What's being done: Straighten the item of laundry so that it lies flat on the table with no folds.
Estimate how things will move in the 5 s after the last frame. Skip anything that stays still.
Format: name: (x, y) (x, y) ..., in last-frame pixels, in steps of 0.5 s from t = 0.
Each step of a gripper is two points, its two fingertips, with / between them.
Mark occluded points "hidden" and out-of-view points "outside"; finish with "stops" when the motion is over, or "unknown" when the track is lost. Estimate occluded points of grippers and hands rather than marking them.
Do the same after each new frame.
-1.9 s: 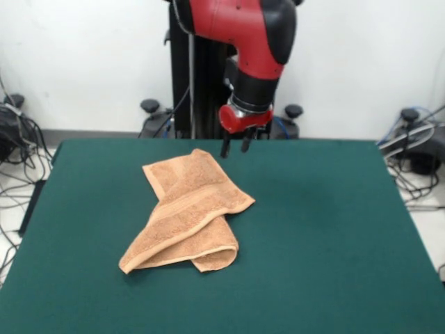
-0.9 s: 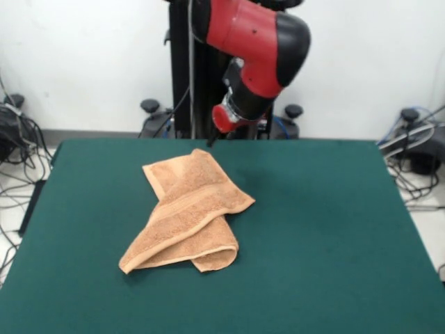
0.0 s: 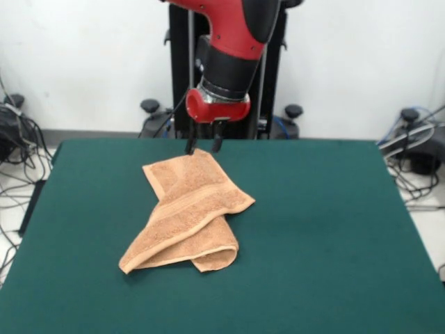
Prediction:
red robot gripper with black fingers: (189, 154)/(215, 152) (211, 155)/(235, 152) (228, 157)/(250, 154) (231, 163)/(252, 160) (233, 165)/(253, 161) (233, 165)/(252, 161) (233, 165)/(252, 161) (234, 172)/(253, 168) (236, 184)/(256, 181) (237, 190)/(256, 187) (236, 194)/(256, 190)

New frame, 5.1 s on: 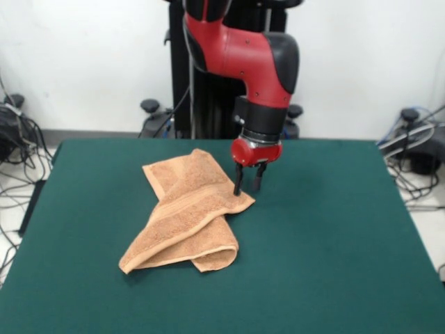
red robot gripper with black fingers: (236, 194)/(256, 190) (236, 196)/(256, 191) (236, 198)/(255, 193) (238, 198)/(256, 193) (238, 198)/(256, 193) (238, 198)/(256, 193) (239, 197)/(254, 193) (243, 197)/(249, 196) (244, 197)/(249, 196) (249, 197)/(255, 196) (261, 197)/(267, 196)

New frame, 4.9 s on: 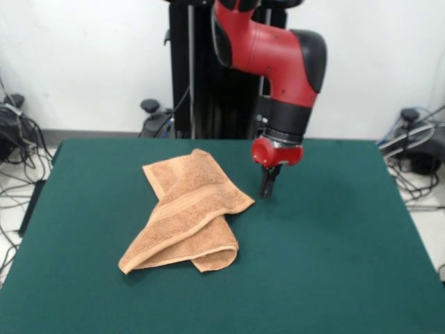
red robot gripper with black fingers: (261, 198)/(267, 196) (260, 196)/(266, 195) (257, 195)/(263, 194) (254, 194)/(260, 194) (245, 194)/(262, 192) (238, 193)/(258, 191) (234, 191)/(253, 188) (232, 188)/(249, 186) stops

